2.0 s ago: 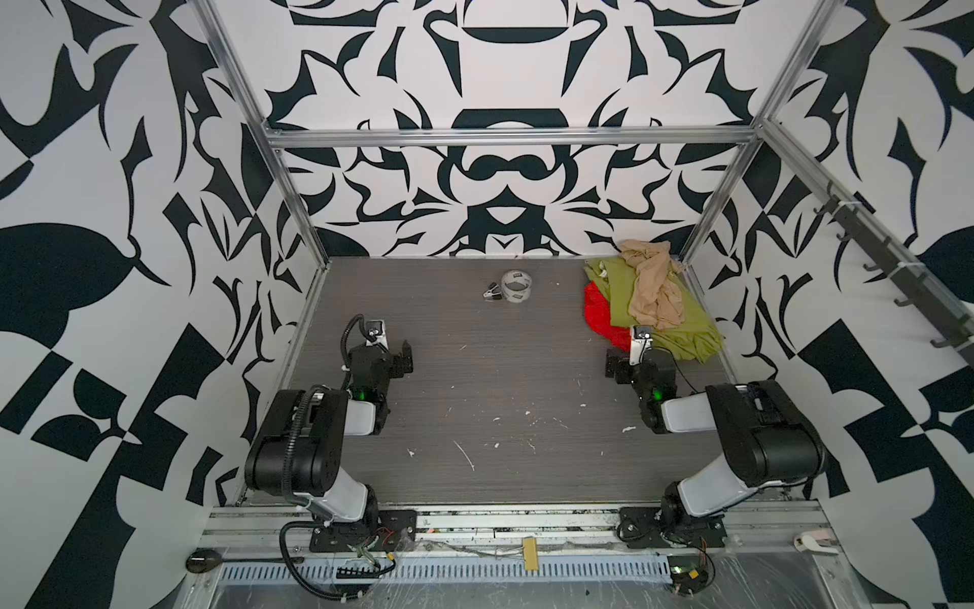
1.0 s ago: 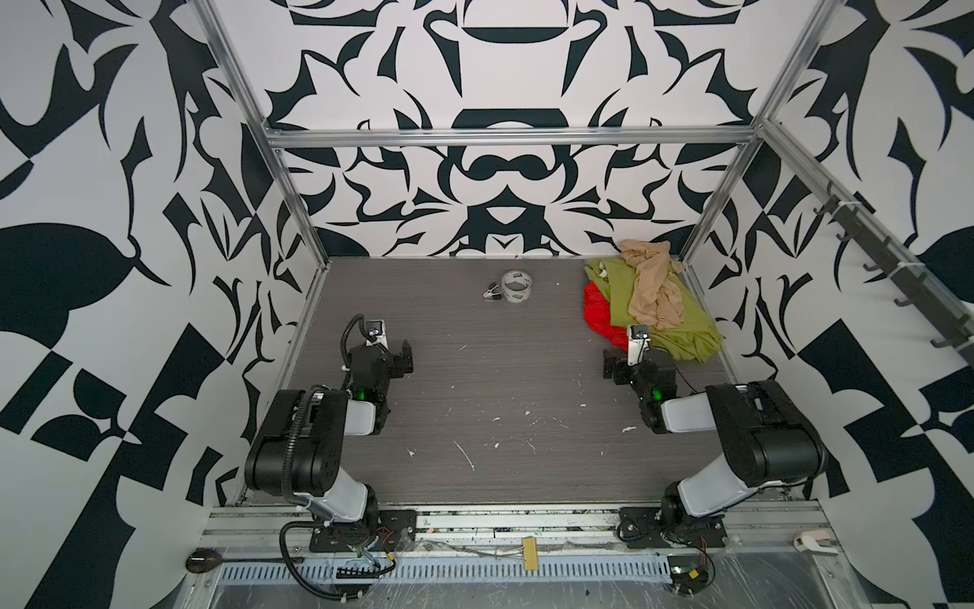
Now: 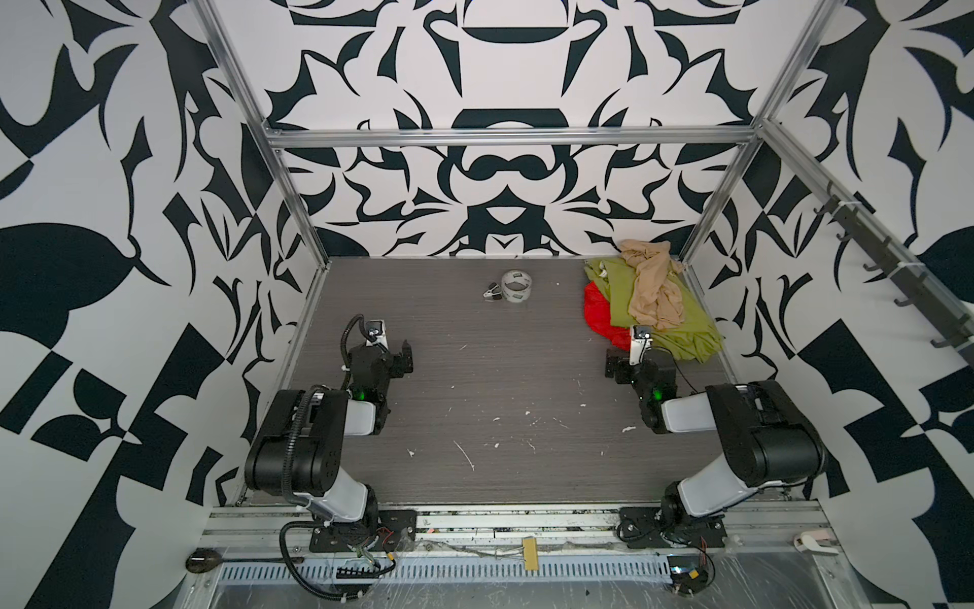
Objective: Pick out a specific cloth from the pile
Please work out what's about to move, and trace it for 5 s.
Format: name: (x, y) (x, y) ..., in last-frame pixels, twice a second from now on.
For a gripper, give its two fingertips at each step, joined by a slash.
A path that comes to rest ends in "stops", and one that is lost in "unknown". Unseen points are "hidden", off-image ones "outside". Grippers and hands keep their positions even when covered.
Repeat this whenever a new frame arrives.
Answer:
robot's left gripper: (365, 344)/(404, 342) (363, 349)/(401, 346) (364, 346)/(403, 343) (364, 326)/(403, 318) (407, 337)/(439, 326) (436, 339)/(461, 326) (441, 344)/(465, 330) (448, 344)/(472, 330) stops
robot's right gripper: (609, 351)/(646, 350) (610, 351)/(647, 350) (618, 335)/(658, 336) (612, 312)/(651, 315) (596, 318)/(631, 323) (580, 311)/(611, 308) (582, 297)/(608, 291) (581, 302)/(603, 295) (582, 303)/(601, 297) (593, 304)/(603, 301) (598, 303)/(599, 303)

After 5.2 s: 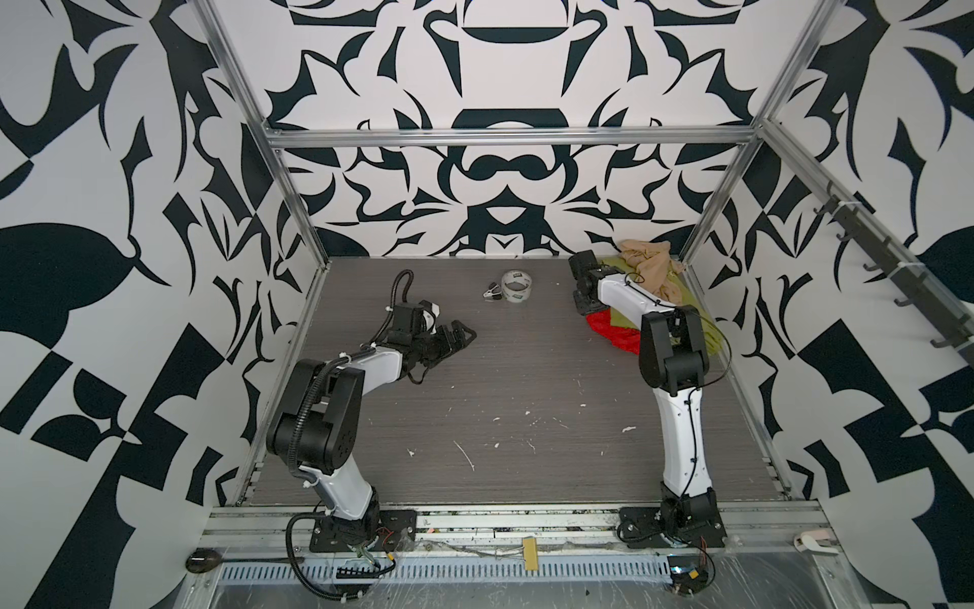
robot's right gripper: (599, 303)/(599, 303) (604, 295)/(604, 294) (608, 293)/(608, 293) (612, 292)/(613, 292) (610, 295)/(611, 295) (621, 289)/(622, 290) (619, 286)/(620, 287) (624, 278)/(624, 279) stops

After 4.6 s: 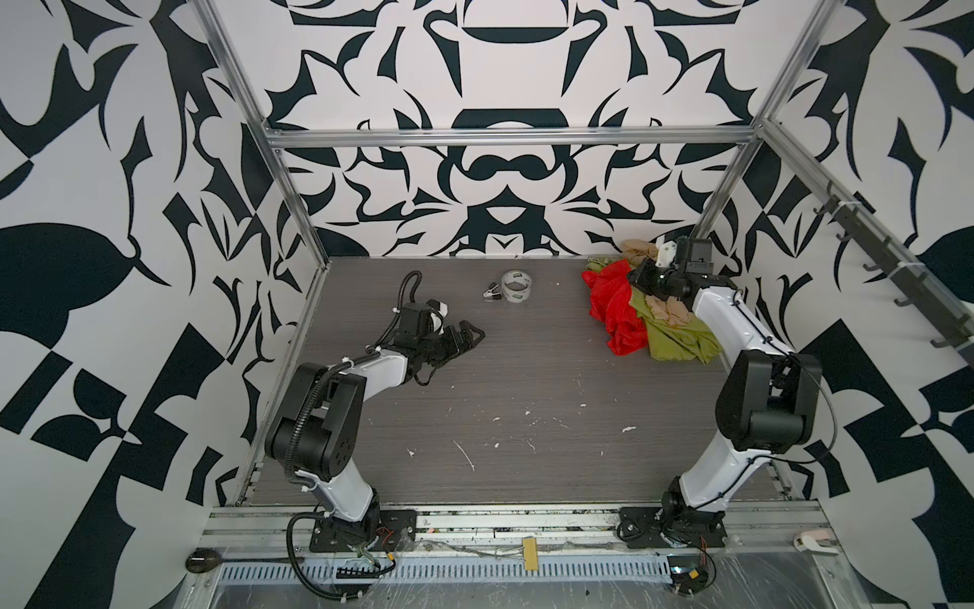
robot's right gripper: (627, 275)/(627, 275) (627, 273)/(628, 273) (627, 273)/(628, 273) (629, 269)/(630, 270) (630, 269)/(631, 269) (631, 268)/(632, 268) (632, 267)/(633, 267) (635, 264)/(635, 264) stops

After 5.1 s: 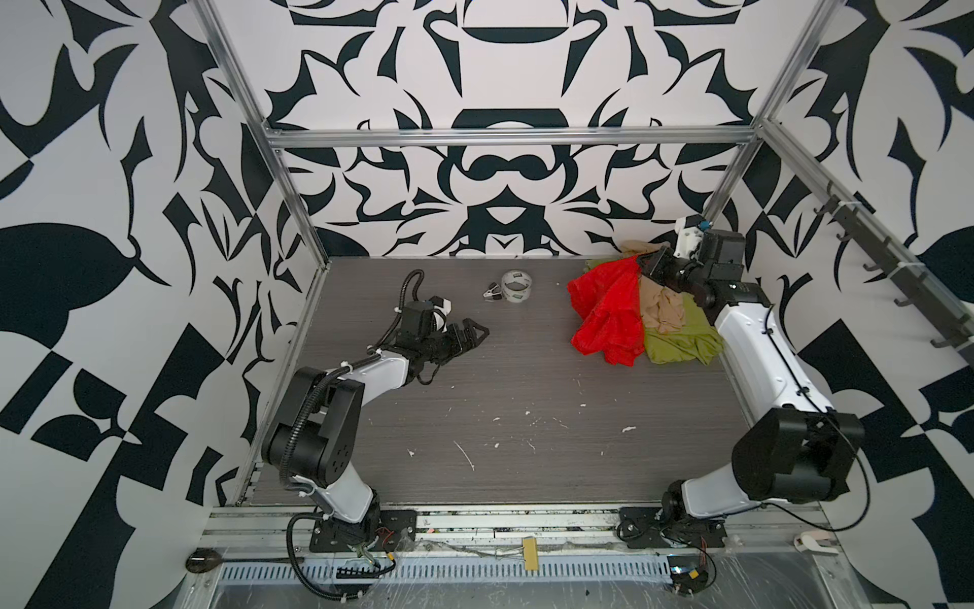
red cloth: (609, 312) (609, 311) (607, 314) (607, 315) (602, 315) (567, 331) (536, 357) (529, 369) stops
robot's left gripper: (464, 346)/(488, 332) (465, 346)/(489, 332) (468, 347)/(492, 333) (468, 343)/(492, 330) (468, 333)/(492, 321) (467, 307)/(492, 301) (471, 307)/(496, 308) (480, 306)/(505, 319) (488, 310)/(511, 329) (502, 314)/(517, 328) (510, 318)/(515, 323)
robot's right gripper: (639, 258)/(639, 258) (639, 254)/(640, 254) (637, 250)/(638, 250) (640, 242)/(641, 242) (641, 227)/(641, 227) (590, 250)/(591, 250) (537, 291)/(538, 291) (516, 308)/(517, 308) (511, 304)/(512, 304) stops

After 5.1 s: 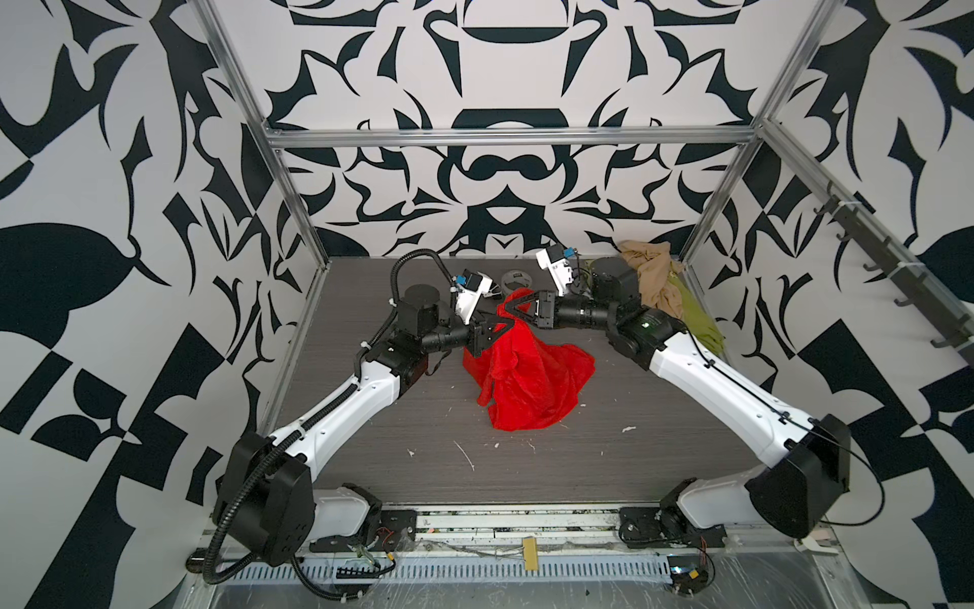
red cloth: (527, 368) (522, 378) (516, 387) (512, 390) (508, 394) stops
robot's left gripper: (509, 319)/(514, 323) (499, 333)/(502, 335) (488, 353)/(491, 355) (484, 358)/(488, 360) (477, 381)/(480, 381) (466, 392)/(478, 393) (445, 379)/(478, 383) (434, 366)/(470, 369) (399, 349)/(442, 350) (362, 364)/(401, 363) (375, 347)/(412, 348)
robot's right gripper: (505, 307)/(508, 307) (516, 312)/(528, 310) (554, 331)/(570, 333) (575, 357)/(597, 362) (568, 360)/(594, 366) (562, 357)/(588, 362) (555, 358)/(582, 361) (546, 360)/(571, 362) (565, 358)/(591, 357) (613, 376)/(651, 373) (612, 348)/(651, 348)

